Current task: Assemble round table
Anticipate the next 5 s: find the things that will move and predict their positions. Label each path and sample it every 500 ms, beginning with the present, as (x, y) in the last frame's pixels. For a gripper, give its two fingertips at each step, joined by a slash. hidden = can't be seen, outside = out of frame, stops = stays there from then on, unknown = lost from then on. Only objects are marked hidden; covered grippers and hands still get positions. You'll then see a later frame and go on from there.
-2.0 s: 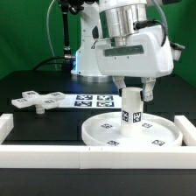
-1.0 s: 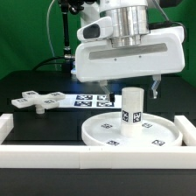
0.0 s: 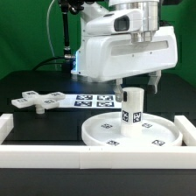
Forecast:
gripper: (125, 101)/(148, 95) (130, 103)/(142, 96) (136, 105)/(135, 97) (137, 106)/(127, 98) (139, 105)/(128, 98) (135, 105)/(129, 100) (131, 104)/(137, 100) (127, 104)/(141, 101) (123, 103)/(143, 102) (123, 103)/(144, 103) (122, 102)/(142, 103)

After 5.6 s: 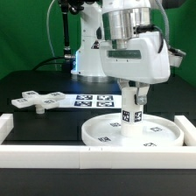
gripper: (129, 101)/(140, 104) (134, 100)/(137, 105) (135, 89)/(150, 94) (135, 78)/(154, 80) (132, 80)/(159, 81) (131, 82)/(164, 80) (117, 83)/(148, 79) (100, 82)/(129, 77) (67, 81)/(96, 77) (70, 88)/(90, 82) (67, 89)/(81, 82)

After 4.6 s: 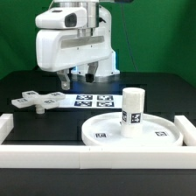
gripper: (69, 88)/(87, 82) (65, 89)/(76, 82) (49, 88)/(57, 82) (43, 90)/(48, 84) (39, 92)/(45, 85) (32, 97)/(38, 89) (34, 98)/(41, 90) (31, 100)/(39, 92) (32, 102)/(40, 93) (33, 103)/(41, 94) (34, 105)/(42, 96)

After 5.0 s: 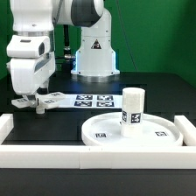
white cross-shaped table base: (39, 101) (38, 101) (41, 98) (60, 84) (89, 73) (99, 72) (114, 71) (132, 69) (133, 72) (134, 75) (134, 77)
gripper: (34, 105)/(42, 96) (34, 107)/(42, 97) (34, 105)/(40, 98) (51, 89)/(58, 84) (82, 75)/(93, 70) (88, 74)/(101, 70) (108, 73)/(120, 68) (126, 71)/(137, 66) (127, 75)/(138, 70) (128, 78)/(139, 72) (127, 79)/(138, 73)

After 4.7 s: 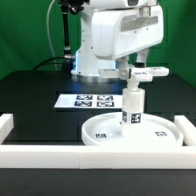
white cross-shaped table base: (134, 75) (134, 78) (134, 83) (133, 85) (133, 85) (134, 85) (134, 85) stops
gripper: (127, 78)/(138, 73) (128, 81)/(139, 75) (127, 86)/(138, 80) (128, 89)/(138, 82) (128, 89)/(138, 82) (126, 88)/(140, 83) (124, 88)/(145, 84) (123, 87)/(146, 86) (126, 87)/(144, 87) (130, 87)/(139, 89) (134, 86)/(134, 90)

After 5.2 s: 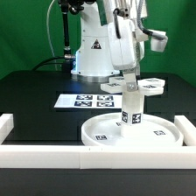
gripper: (136, 86)/(133, 90) (137, 76)/(138, 79) (137, 73)/(142, 76) (135, 74)/(157, 75) (128, 76)/(161, 73) (129, 76)/(164, 71) (129, 78)/(156, 72) (133, 79)/(149, 72) (138, 81)/(140, 74) (136, 83)/(137, 75) (133, 89)/(135, 80)

